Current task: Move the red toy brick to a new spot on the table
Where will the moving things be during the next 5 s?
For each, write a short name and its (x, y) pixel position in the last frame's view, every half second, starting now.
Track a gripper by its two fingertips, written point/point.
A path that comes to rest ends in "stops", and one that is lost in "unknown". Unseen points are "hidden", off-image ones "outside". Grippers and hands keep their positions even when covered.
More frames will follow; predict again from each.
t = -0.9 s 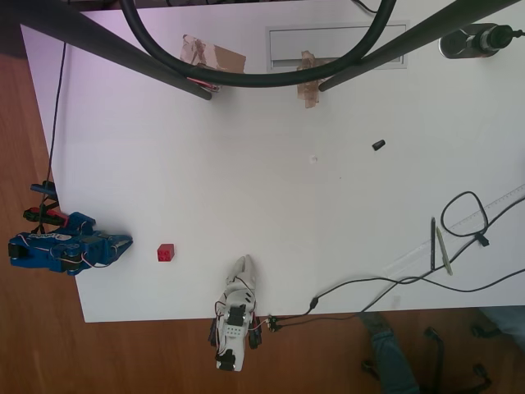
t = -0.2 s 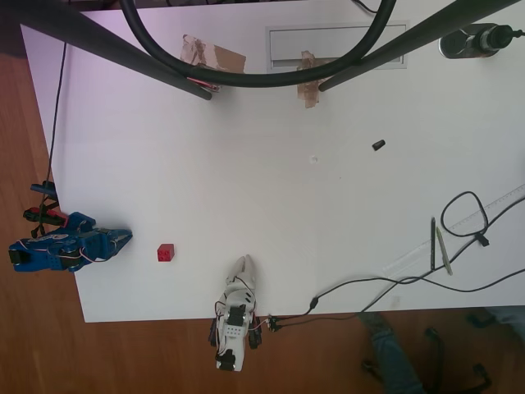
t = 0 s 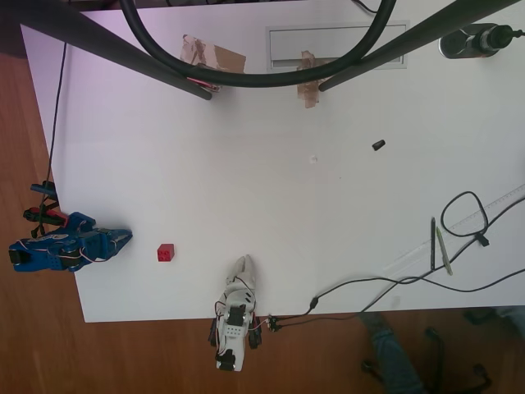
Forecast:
red toy brick: (166, 253) (166, 253) (166, 253) (166, 253) (166, 253) (166, 253) (168, 251) (181, 250) (194, 237) (207, 225) (210, 221)
gripper: (133, 234)/(133, 234) (133, 234)/(133, 234) (143, 239)/(143, 239) (161, 254)/(162, 241) (169, 265)/(171, 245) (167, 263)/(169, 247) (169, 259)/(171, 249) (187, 258)/(189, 249) (207, 247)/(211, 238) (212, 231)/(215, 224) (214, 228)/(219, 219)

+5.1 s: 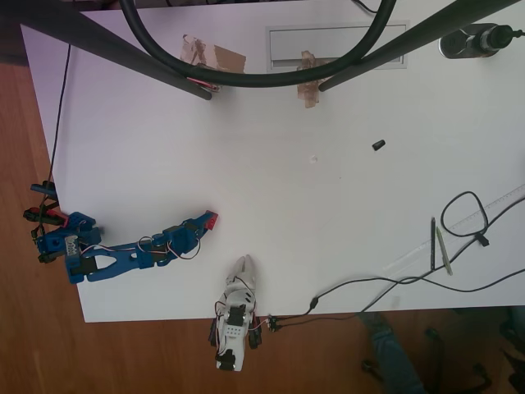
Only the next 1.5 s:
gripper: (213, 228)/(219, 218) (207, 240)/(214, 230) (155, 248)/(156, 244) (138, 240)/(138, 240)

